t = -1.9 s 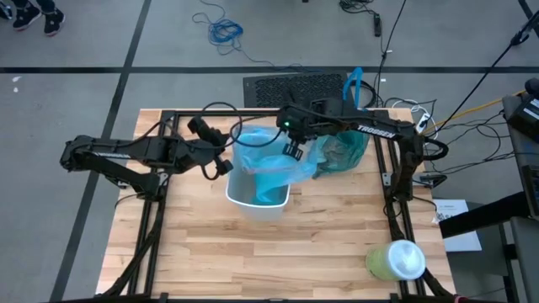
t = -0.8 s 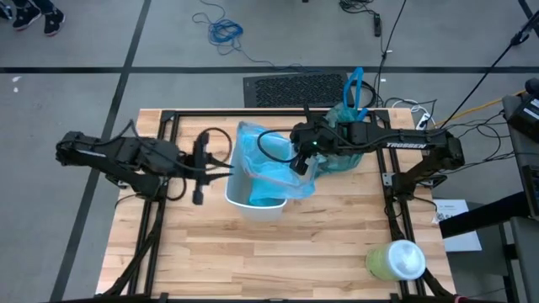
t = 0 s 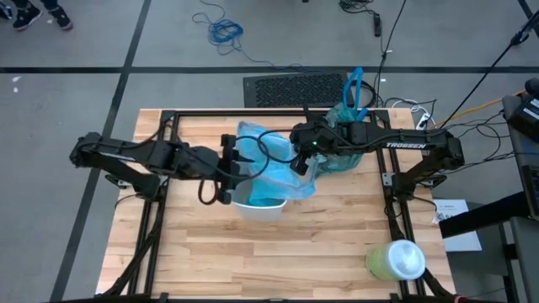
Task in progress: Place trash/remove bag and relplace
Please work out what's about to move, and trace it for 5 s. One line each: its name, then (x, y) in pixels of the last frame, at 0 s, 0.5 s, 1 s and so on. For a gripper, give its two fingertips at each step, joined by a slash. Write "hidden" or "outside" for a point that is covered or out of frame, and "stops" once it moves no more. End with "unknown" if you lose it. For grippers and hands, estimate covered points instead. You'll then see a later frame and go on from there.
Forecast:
light blue trash bag: (273, 164) (269, 167) (267, 172) (266, 175) (265, 175) (266, 173) (265, 171) (264, 169) (262, 169) stops
robot's left gripper: (254, 162)/(252, 175) (245, 189)/(245, 189) (231, 202)/(231, 202) (226, 211)/(226, 211) (230, 211)/(230, 211) (233, 202)/(233, 202) stops
robot's right gripper: (289, 143)/(289, 143) (289, 143)/(289, 143) (289, 143)/(289, 143) (288, 143)/(288, 143) (288, 143)/(288, 143) (288, 145)/(288, 143) (284, 144)/(289, 128) (283, 132)/(288, 113) (280, 161)/(280, 158) (283, 194)/(283, 194) (281, 195)/(281, 195)

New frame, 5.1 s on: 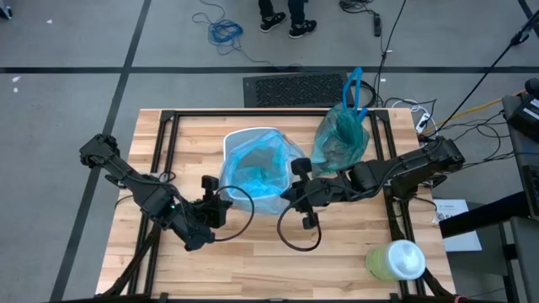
light blue trash bag: (260, 173) (259, 172) (259, 171) (259, 169) (257, 166) (259, 165) (263, 166) stops
white plastic bin: (254, 170) (254, 169) (254, 169) (254, 168) (256, 168) (259, 166) (266, 164) stops
robot's left gripper: (232, 203)/(231, 204) (223, 205)/(223, 212) (219, 168)/(221, 175) (240, 157)/(240, 158) (232, 132)/(232, 132) (229, 127)/(229, 127) (232, 132)/(232, 132) stops
robot's right gripper: (281, 195)/(281, 195) (281, 194)/(281, 194) (281, 194)/(281, 194) (281, 192)/(281, 192) (281, 192)/(281, 192) (281, 192)/(281, 192) (277, 196)/(277, 196) (278, 168)/(280, 160) (279, 192)/(278, 177) (287, 212)/(285, 197) (286, 169)/(290, 154)

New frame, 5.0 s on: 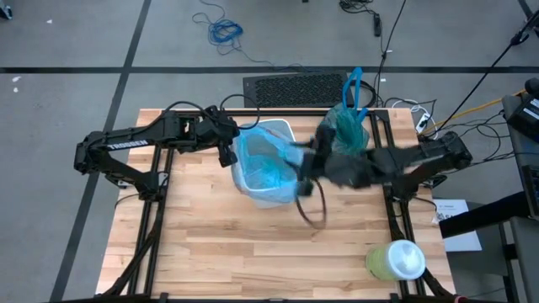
light blue trash bag: (266, 164) (270, 153) (271, 153) (270, 156) (269, 158) (268, 161) (267, 162) (266, 162) (265, 165) (264, 169) (264, 172)
white plastic bin: (268, 162) (271, 162) (272, 163) (268, 165) (266, 168) (264, 170) (263, 172) stops
robot's left gripper: (234, 133)/(234, 133) (236, 132)/(236, 132) (238, 131)/(238, 131) (239, 133)/(239, 133) (238, 134)/(238, 135) (236, 131)/(238, 137) (229, 126)/(232, 133) (226, 126)/(228, 134) (239, 178)/(238, 181) (237, 194)/(237, 194) (237, 199)/(237, 199)
robot's right gripper: (285, 162)/(290, 148) (288, 114)/(290, 111) (292, 118)/(292, 118) (294, 136)/(294, 136) (293, 138)/(294, 134) (291, 139)/(297, 125) (295, 132)/(301, 117) (299, 131)/(304, 115) (291, 171)/(291, 171) (292, 186)/(292, 185) (290, 204)/(290, 204)

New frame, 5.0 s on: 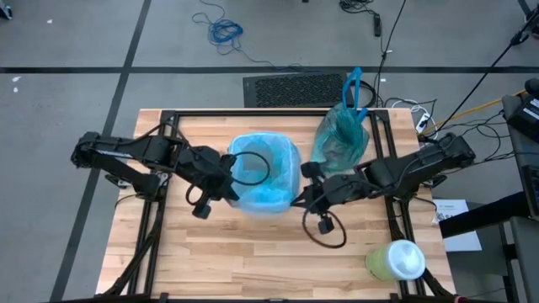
robot's left gripper: (237, 199)/(237, 199) (238, 191)/(238, 191) (233, 204)/(233, 204) (233, 208)/(233, 208) (234, 212)/(234, 212) (231, 201)/(231, 201) (232, 198)/(232, 198) (235, 195)/(235, 195) stops
robot's right gripper: (291, 203)/(291, 203) (287, 203)/(287, 203) (287, 203)/(287, 203) (287, 203)/(287, 203) (289, 201)/(289, 200) (290, 201)/(290, 201) (290, 201)/(290, 201) (294, 210)/(294, 210) (303, 218)/(303, 217) (270, 155)/(270, 155) (257, 167)/(257, 167)

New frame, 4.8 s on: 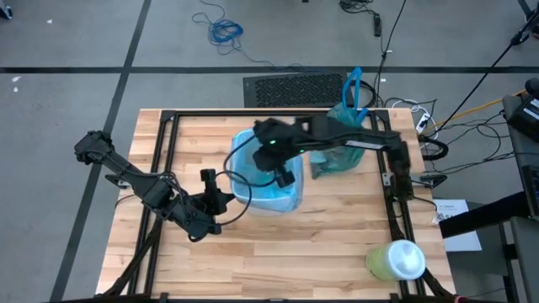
robot's left gripper: (235, 195)/(235, 195) (235, 196)/(235, 196) (236, 197)/(236, 197) (236, 197)/(236, 197) (236, 199)/(236, 199) (239, 190)/(239, 190) (246, 194)/(246, 194) stops
robot's right gripper: (259, 162)/(259, 162) (257, 167)/(257, 167) (262, 175)/(262, 175) (264, 179)/(264, 179) (259, 174)/(259, 174) (258, 176)/(258, 176) (263, 172)/(263, 172) (266, 173)/(266, 173) (268, 171)/(268, 171) (263, 176)/(263, 176) (262, 168)/(262, 168)

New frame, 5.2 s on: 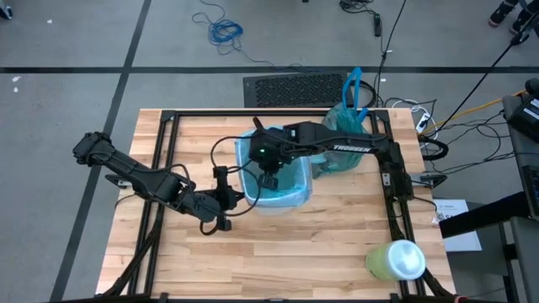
robot's left gripper: (247, 194)/(247, 194) (246, 195)/(246, 195) (246, 195)/(246, 195) (246, 196)/(246, 196) (246, 197)/(246, 197) (246, 197)/(246, 197) (246, 197)/(246, 197) (247, 196)/(247, 196) (256, 202)/(256, 202) (252, 203)/(252, 203) (236, 191)/(236, 191)
robot's right gripper: (260, 165)/(260, 165) (258, 177)/(258, 177) (259, 174)/(259, 174) (260, 171)/(260, 171) (259, 165)/(259, 165) (255, 160)/(255, 160) (256, 144)/(256, 144) (285, 151)/(285, 151) (315, 150)/(315, 150) stops

